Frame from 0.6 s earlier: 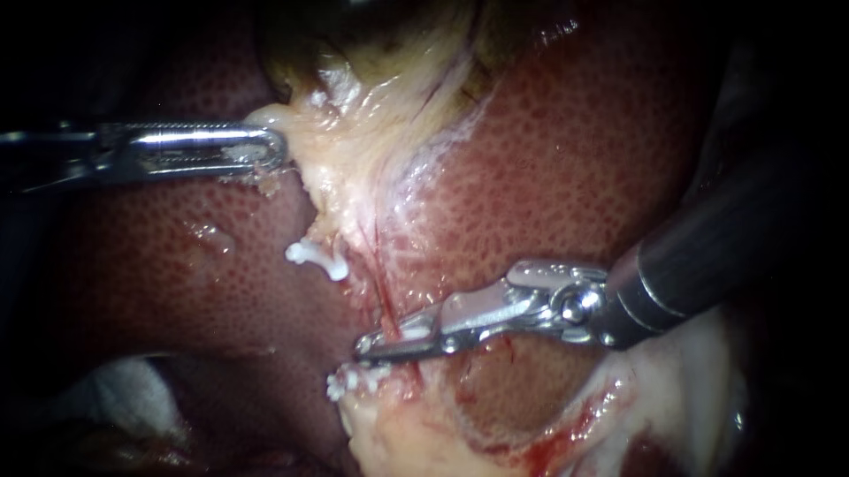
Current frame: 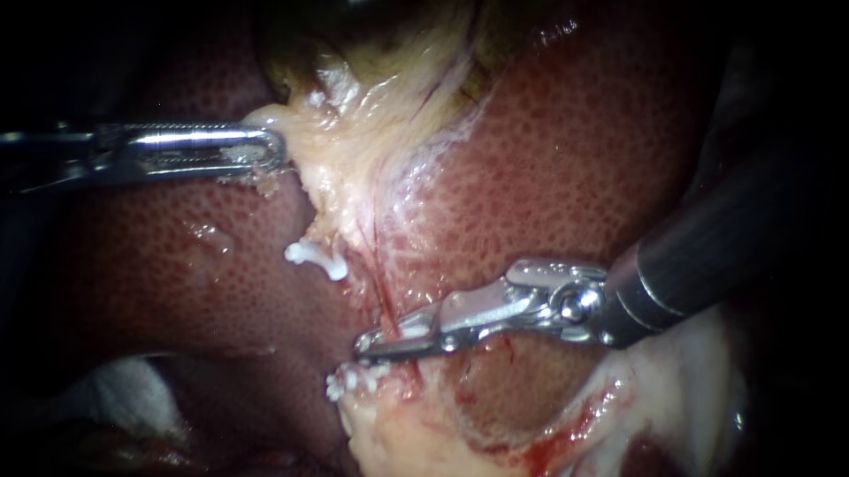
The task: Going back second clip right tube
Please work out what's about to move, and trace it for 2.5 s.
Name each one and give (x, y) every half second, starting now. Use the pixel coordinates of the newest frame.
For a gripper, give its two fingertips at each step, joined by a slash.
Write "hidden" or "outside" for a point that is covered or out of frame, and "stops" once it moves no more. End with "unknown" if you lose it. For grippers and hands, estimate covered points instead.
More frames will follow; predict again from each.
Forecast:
white surgical clip: (398, 339) (390, 319) (389, 320) (389, 323) (398, 324) (410, 325)
gallbladder with pale neck: (378, 87) (378, 87) (378, 87) (378, 87) (384, 93) (393, 102)
left gripper: (284, 144)/(281, 160) (283, 142)/(280, 158) (283, 143)/(280, 159) (282, 144)/(279, 160) (296, 156)/(293, 172) (318, 172)/(314, 189)
right gripper: (361, 339)/(356, 355) (374, 295)/(362, 355) (394, 288)/(395, 346) (457, 263)/(459, 328) (499, 235)/(506, 311) (504, 235)/(512, 311)

